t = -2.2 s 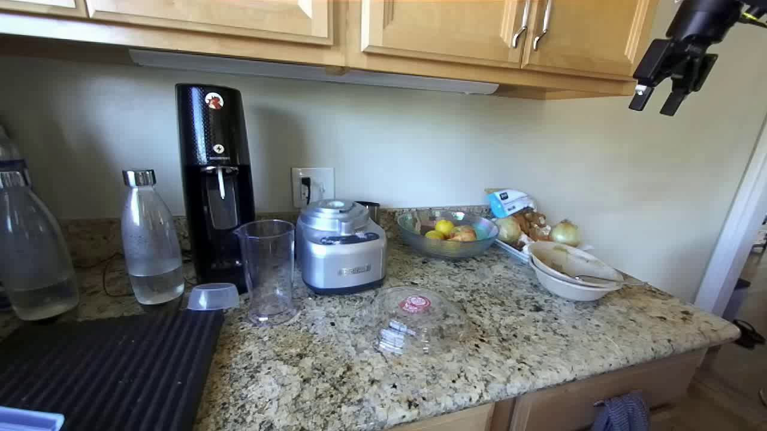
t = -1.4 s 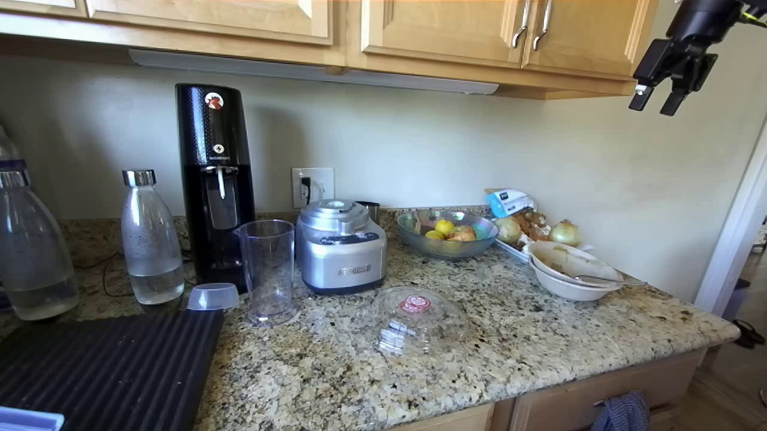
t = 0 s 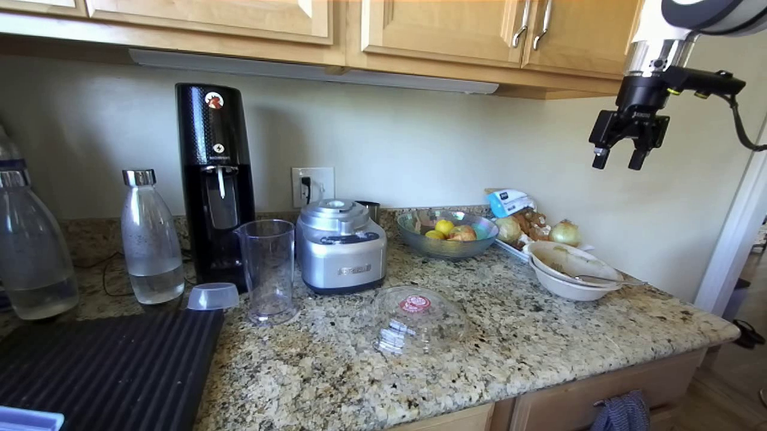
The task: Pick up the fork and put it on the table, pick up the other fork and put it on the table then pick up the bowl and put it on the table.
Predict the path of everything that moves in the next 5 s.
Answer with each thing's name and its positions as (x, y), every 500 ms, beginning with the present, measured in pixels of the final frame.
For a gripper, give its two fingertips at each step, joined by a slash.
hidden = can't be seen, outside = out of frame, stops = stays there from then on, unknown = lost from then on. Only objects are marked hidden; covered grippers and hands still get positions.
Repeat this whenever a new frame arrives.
silver fork: (569, 273) (569, 273) (569, 273) (569, 273) (569, 273) (570, 273) (571, 274) (572, 274) (569, 265) (566, 254) (558, 249)
gripper: (632, 169)/(599, 168) (634, 200)/(594, 201) (633, 205)/(591, 205) (611, 232)/(568, 225) (606, 259)/(564, 252) (601, 278)/(560, 271) (586, 284)/(564, 280) (575, 282)/(571, 281) (572, 272)/(569, 271) (568, 249)/(564, 248) (556, 252)/(553, 251)

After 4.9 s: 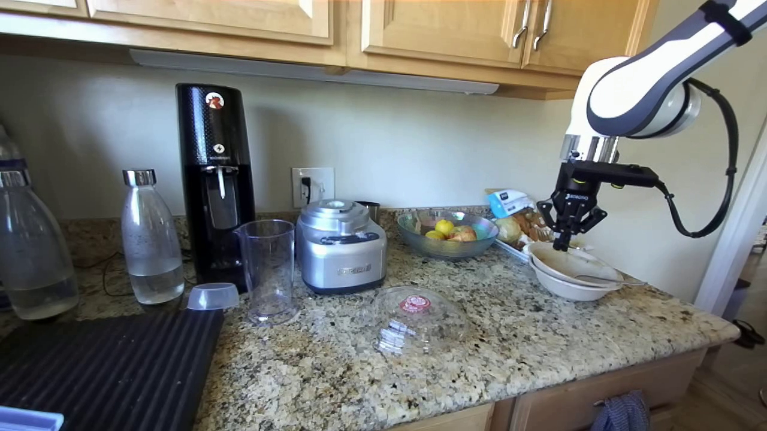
silver fork: (563, 247) (540, 262) (516, 282) (502, 291) (494, 295) (488, 301) (487, 305) stops
gripper: (562, 249)/(558, 249) (539, 267)/(535, 267) (519, 292)/(515, 292) (500, 299)/(498, 299) (498, 298)/(495, 299) (494, 309)/(491, 309) (492, 309)/(483, 310) (495, 290)/(471, 294) (521, 266)/(492, 272) (542, 247)/(514, 254) (543, 245)/(516, 253)

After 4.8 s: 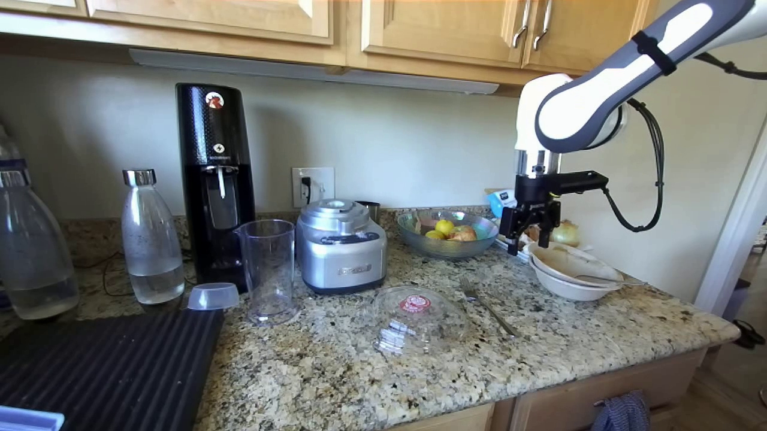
silver fork: (603, 280) (603, 280) (603, 280) (603, 280) (603, 280) (603, 280) (603, 279) (603, 276) (593, 253) (571, 235) (529, 244)
gripper: (542, 247)/(514, 254) (555, 237)/(529, 245) (577, 238)/(554, 246) (588, 250)/(566, 258) (593, 262)/(573, 269) (595, 276)/(583, 280) (596, 285)/(591, 287) (593, 282)/(591, 283) (583, 259)/(581, 260) (560, 239)/(558, 239) (524, 247)/(521, 247)

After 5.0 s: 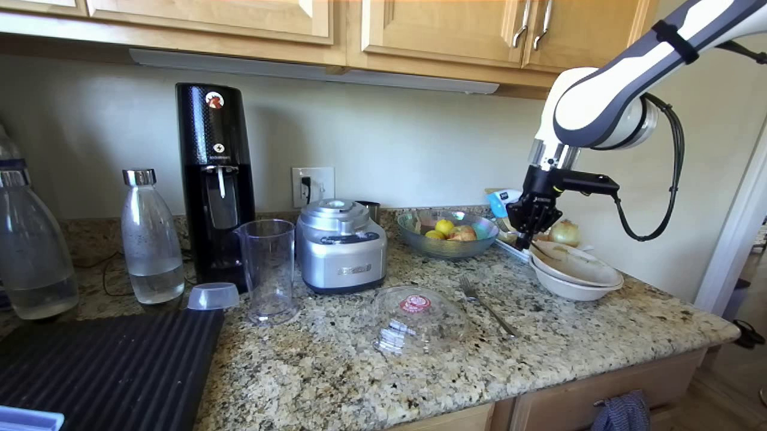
silver fork: (529, 244) (517, 272) (513, 289) (512, 295) (504, 298) (498, 305) stops
gripper: (524, 247)/(521, 247) (516, 277)/(512, 277) (514, 295)/(511, 295) (514, 300)/(510, 301) (506, 305)/(502, 305) (504, 304)/(491, 306) (506, 284)/(479, 287) (529, 253)/(502, 263) (548, 242)/(522, 255) (562, 250)/(536, 265) (558, 258)/(543, 267)

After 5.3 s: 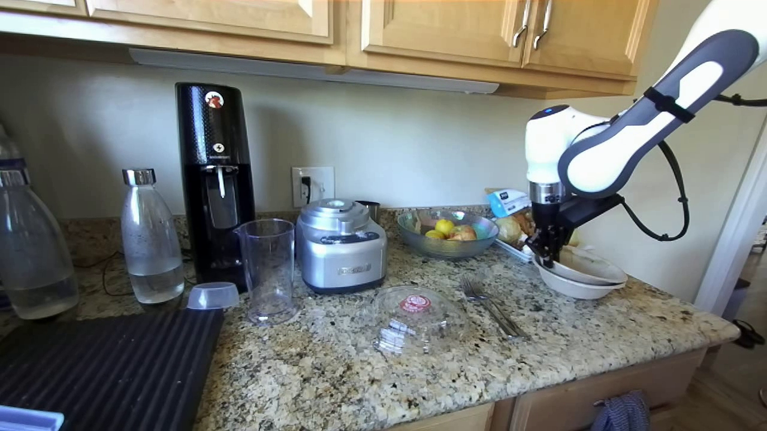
white oval paper bowl: (578, 266) (579, 266) (571, 257) (560, 246) (542, 242) (525, 250) (530, 270) (540, 280) (550, 285) (549, 292) (550, 294)
gripper: (554, 263)/(548, 266) (555, 265)/(553, 266) (554, 253)/(552, 255) (543, 237)/(541, 238) (524, 236)/(523, 238) (510, 249)/(509, 251) (512, 266)/(511, 268) (528, 288)/(526, 290) (534, 291)/(533, 293) (532, 298)/(530, 300) (533, 303)/(531, 307)

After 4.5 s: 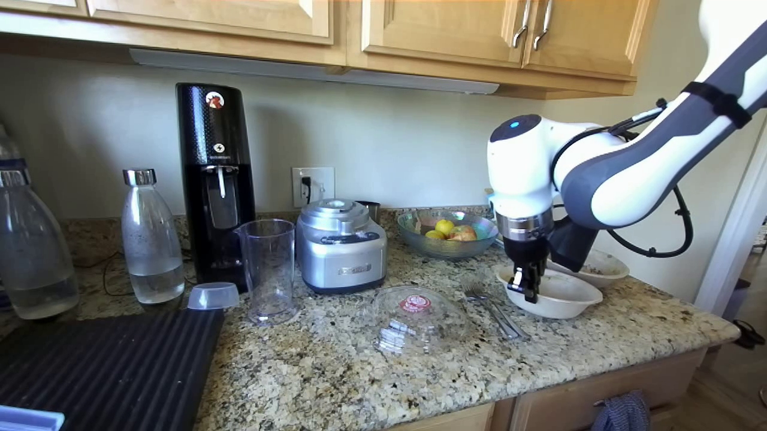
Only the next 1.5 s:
gripper: (531, 298)/(530, 300) (534, 303)/(531, 308) (537, 290)/(525, 309) (543, 255)/(522, 274)

